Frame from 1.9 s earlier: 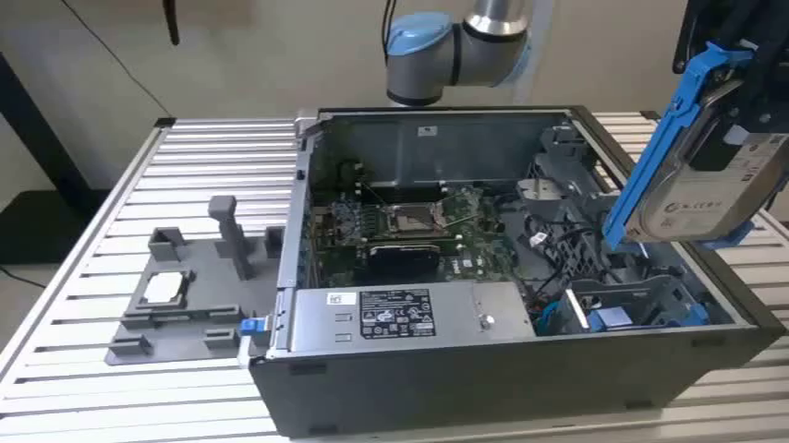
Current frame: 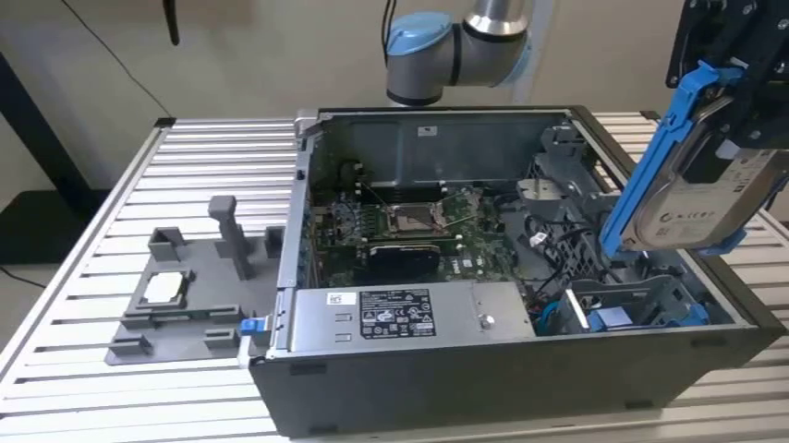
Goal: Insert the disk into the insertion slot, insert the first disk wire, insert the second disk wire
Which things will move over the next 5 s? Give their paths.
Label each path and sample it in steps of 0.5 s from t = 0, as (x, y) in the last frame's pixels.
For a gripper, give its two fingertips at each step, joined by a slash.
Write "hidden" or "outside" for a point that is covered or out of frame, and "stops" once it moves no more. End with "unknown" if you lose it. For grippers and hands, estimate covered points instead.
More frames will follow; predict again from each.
hard disk in blue caddy: (715, 164) (709, 173) (704, 183) (698, 192) (694, 198) (693, 199) (690, 204) (687, 210) (682, 217) (678, 225) (674, 232)
gripper: (675, 160)/(695, 179) (672, 169)/(691, 188) (670, 178)/(688, 197) (663, 188)/(681, 207) (660, 194)/(678, 213) (660, 194)/(678, 213) (658, 197)/(675, 216) (654, 203)/(671, 222) (649, 209)/(665, 229) (644, 216)/(660, 235) (640, 221)/(656, 240)

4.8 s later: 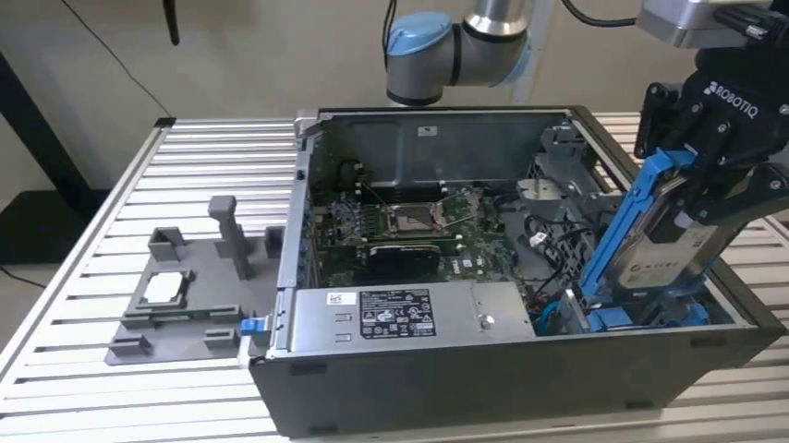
hard disk in blue caddy: (676, 229) (671, 236) (666, 243) (661, 250) (658, 256) (655, 261) (648, 271) (628, 305) (610, 333) stops
gripper: (642, 219)/(658, 238) (638, 225)/(653, 244) (633, 231)/(648, 250) (629, 238)/(643, 257) (624, 245)/(638, 264) (621, 249)/(635, 269) (621, 249)/(635, 269) (619, 245)/(637, 272) (621, 243)/(639, 269) (627, 240)/(646, 266) (633, 236)/(653, 262)

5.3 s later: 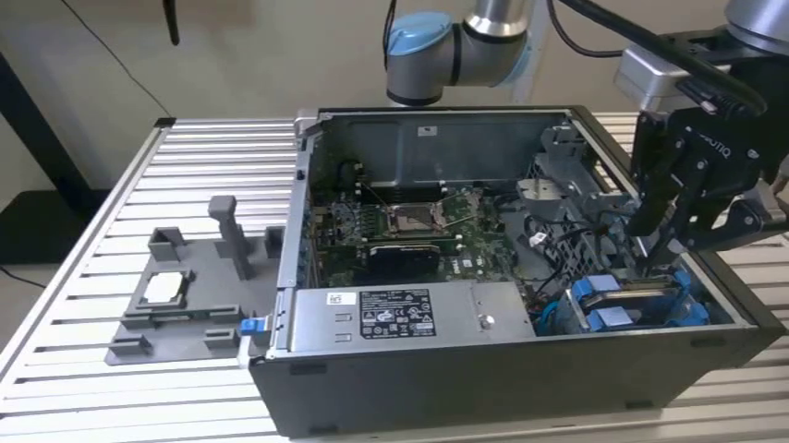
gripper: (637, 233)/(656, 259) (638, 228)/(658, 253) (634, 220)/(653, 245) (636, 219)/(656, 244) (642, 219)/(663, 243) (650, 217)/(672, 241) (653, 217)/(676, 240) (657, 216)/(681, 240) stops

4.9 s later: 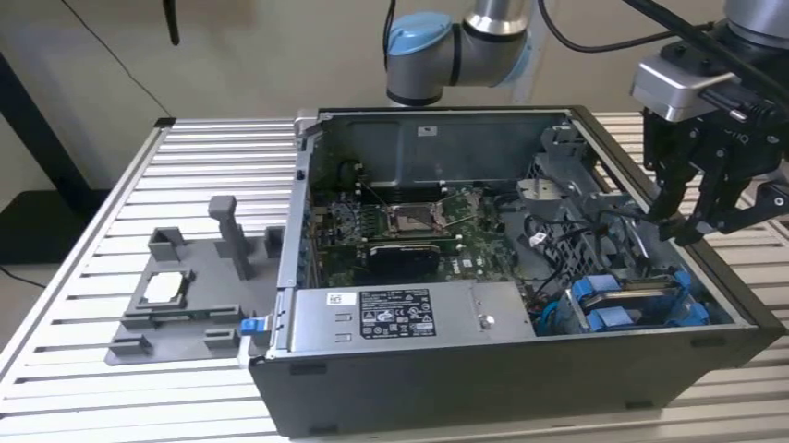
gripper: (659, 218)/(684, 241) (658, 218)/(683, 241) (664, 225)/(673, 233) (665, 226)/(673, 233) (665, 226)/(673, 233) (662, 228)/(669, 235) (661, 231)/(669, 238) (659, 237)/(666, 244) (657, 241)/(663, 248) (655, 245)/(661, 252) (654, 249)/(660, 256)

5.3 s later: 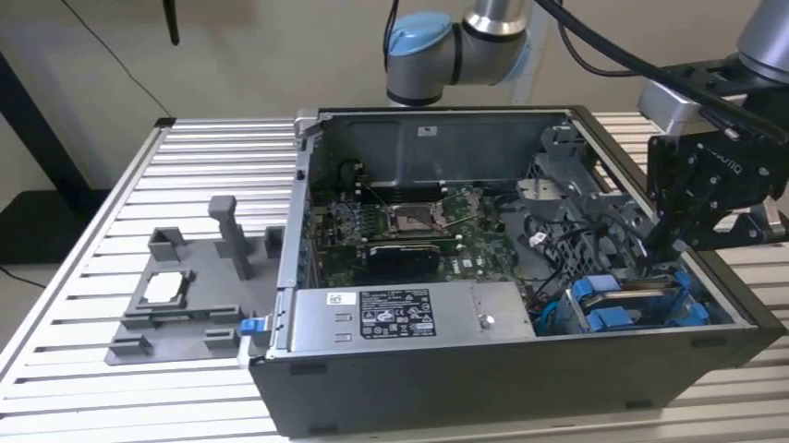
gripper: (654, 251)/(659, 259) (656, 254)/(662, 262) (659, 256)/(665, 264) (657, 257)/(663, 264) (658, 258)/(663, 265) (655, 261)/(661, 268) (654, 263)/(660, 271) stops

